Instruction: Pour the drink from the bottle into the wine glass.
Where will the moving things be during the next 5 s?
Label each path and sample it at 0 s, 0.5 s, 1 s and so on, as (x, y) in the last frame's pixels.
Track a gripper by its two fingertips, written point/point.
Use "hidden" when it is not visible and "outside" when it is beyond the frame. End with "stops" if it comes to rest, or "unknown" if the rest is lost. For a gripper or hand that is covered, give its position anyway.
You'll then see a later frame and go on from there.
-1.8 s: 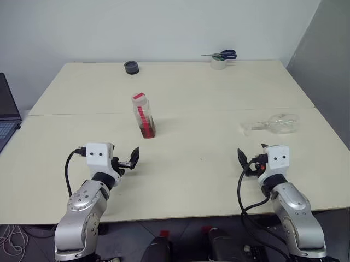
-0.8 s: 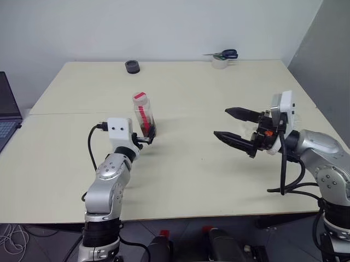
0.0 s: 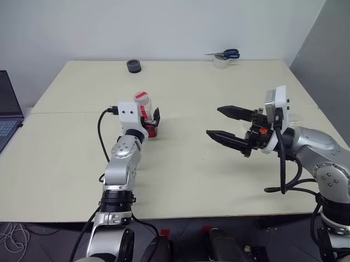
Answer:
clear bottle with red stripe: (147, 116) (147, 116) (148, 116) (152, 120) (179, 126) (193, 128) (194, 127) (195, 131) (195, 138) (197, 134) (202, 130)
white bottle cap with red stripe: (142, 97) (142, 97) (143, 98) (149, 101) (178, 104) (193, 105) (195, 104) (197, 109) (199, 117) (200, 112) (204, 107)
clear wine glass: (276, 124) (276, 124) (276, 124) (276, 124) hidden hidden hidden hidden (269, 123) hidden hidden
left gripper: (134, 108)/(159, 107) (136, 103)/(160, 103) (137, 104)/(156, 103) (145, 106)/(160, 109) (182, 111)/(193, 121) (201, 113)/(208, 126) (202, 112)/(209, 125) (202, 117)/(210, 130) (203, 124)/(211, 139) (205, 120)/(213, 135) (210, 116)/(219, 130)
right gripper: (206, 132)/(217, 109) (207, 132)/(219, 110) (205, 129)/(218, 107) (203, 121)/(218, 100) (195, 112)/(209, 92) (188, 110)/(201, 90) (186, 108)/(197, 92) (191, 114)/(194, 99) (197, 124)/(192, 107) (204, 125)/(201, 104) (192, 113)/(197, 92)

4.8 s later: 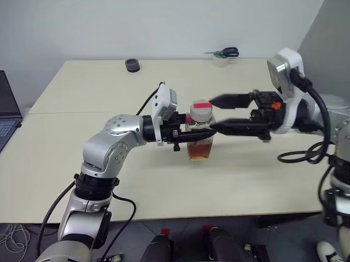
clear bottle with red stripe: (200, 132) (202, 130) (201, 129) (201, 129) (203, 128) (203, 132) (202, 138) (208, 134) (208, 130) (208, 130) (206, 135)
white bottle cap with red stripe: (201, 109) (203, 107) (203, 106) (203, 106) (205, 105) (206, 109) (207, 117) (211, 110) (211, 106) (211, 105) (210, 113)
left gripper: (208, 118)/(217, 132) (210, 116)/(219, 130) (209, 115)/(218, 129) (209, 114)/(218, 128) (210, 114)/(219, 128) (211, 118)/(220, 133) (211, 125)/(219, 140) (216, 119)/(225, 135) (216, 116)/(225, 131) (216, 116)/(225, 131) (214, 122)/(223, 137)
right gripper: (209, 126)/(208, 102) (192, 113)/(197, 95) (193, 112)/(197, 99) (190, 113)/(203, 90) (190, 114)/(202, 92) (196, 114)/(200, 98) (209, 130)/(201, 109) (224, 129)/(219, 104) (186, 111)/(200, 89) (192, 108)/(201, 92) (198, 121)/(196, 106)

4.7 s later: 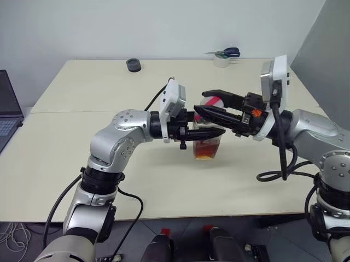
clear bottle with red stripe: (208, 130) (204, 139) (209, 139) (210, 134) (209, 131) (208, 130) (208, 130) (208, 130) (209, 130) stops
white bottle cap with red stripe: (212, 105) (209, 117) (212, 117) (213, 111) (212, 107) (212, 106) (212, 106) (212, 106) (231, 76) (251, 89) (255, 135)
clear wine glass: hidden (270, 121) (277, 122) hidden hidden hidden hidden hidden hidden (277, 122) (275, 123)
left gripper: (217, 116)/(226, 131) (213, 126)/(221, 141) (218, 125)/(227, 141) (219, 121)/(228, 136) (218, 117)/(227, 133) (218, 117)/(226, 132) (218, 116)/(226, 132) (218, 116)/(226, 132) (219, 116)/(228, 131) stops
right gripper: (194, 108)/(201, 94) (201, 130)/(192, 115) (231, 136)/(219, 114) (207, 125)/(209, 100) (190, 113)/(201, 88) (197, 111)/(208, 87) (196, 110)/(206, 88) (196, 108)/(202, 91) (215, 72)/(221, 64) (238, 84)/(246, 81) (242, 129)/(257, 128)

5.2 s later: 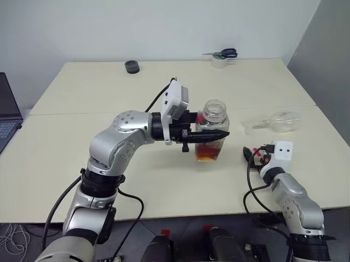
clear bottle with red stripe: (212, 131) (210, 128) (134, 81) (110, 112) (109, 116) (109, 116) (109, 116) (106, 117) stops
clear wine glass: (274, 123) (274, 123) hidden (278, 123) (278, 123) (278, 123) (278, 123) (273, 123) (272, 122) (272, 122) (244, 105)
left gripper: (220, 117)/(230, 133) (219, 114)/(229, 129) (125, 68)/(145, 70) (97, 99)/(115, 99) (95, 106)/(115, 105) (95, 119)/(122, 119) (151, 138)/(171, 152) (176, 128)/(191, 148) (181, 128)/(196, 151) (183, 127)/(197, 150) (181, 135)/(196, 158)
right gripper: (244, 147)/(261, 146) (229, 138)/(249, 123) (197, 126)/(207, 102) (186, 129)/(195, 103) (184, 128)/(195, 104) (184, 132)/(196, 109) (235, 124)/(254, 123) (268, 119)/(265, 111) (260, 130)/(257, 115) (258, 120)/(256, 111) (237, 114)/(241, 111)

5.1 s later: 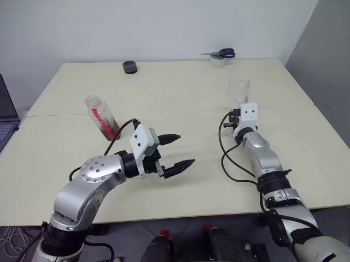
white bottle cap with red stripe: hidden hidden hidden (254, 154) (254, 154) hidden hidden (258, 156) stops
clear wine glass: (238, 102) (241, 117) (198, 119) (168, 118) (172, 117) (174, 118) (175, 119) (177, 118) stops
left gripper: (181, 136)/(195, 159) (175, 150)/(190, 171) (143, 155)/(165, 170) (118, 159)/(145, 169) (113, 156)/(141, 164) (101, 155)/(130, 157) (89, 144)/(117, 142) (94, 131)/(122, 131) (96, 125)/(123, 124) (95, 119)/(122, 119) (94, 116)/(118, 116)
right gripper: (232, 113)/(238, 111) (234, 130)/(241, 129) (193, 130)/(199, 128) (162, 130)/(172, 125) (165, 134)/(183, 122) (192, 142)/(204, 122) (203, 156)/(207, 125) (198, 147)/(202, 119) (196, 139)/(205, 116) (196, 136)/(207, 114) (197, 134)/(209, 113)

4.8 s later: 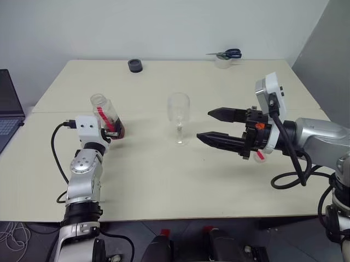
clear bottle with red stripe: (108, 116) (106, 118) (126, 68) (147, 75) (147, 80) (147, 79) (146, 76) (146, 74) (145, 71) (145, 68) (144, 62)
left gripper: (91, 118)/(119, 118) (97, 114)/(116, 112) (122, 56)/(142, 58) (150, 59)/(154, 75) (157, 65)/(157, 81) (160, 67)/(155, 84) (159, 64)/(153, 80) (158, 62)/(152, 78) (157, 60)/(150, 75) (157, 56)/(151, 72) (150, 47)/(160, 65)
right gripper: (196, 135)/(207, 113) (198, 134)/(211, 114) (204, 118)/(221, 96) (202, 117)/(221, 95) (199, 112)/(218, 90) (198, 113)/(217, 92) (197, 112)/(216, 91) (196, 110)/(216, 89) (195, 111)/(216, 91) (195, 112)/(215, 92) (194, 115)/(212, 94)

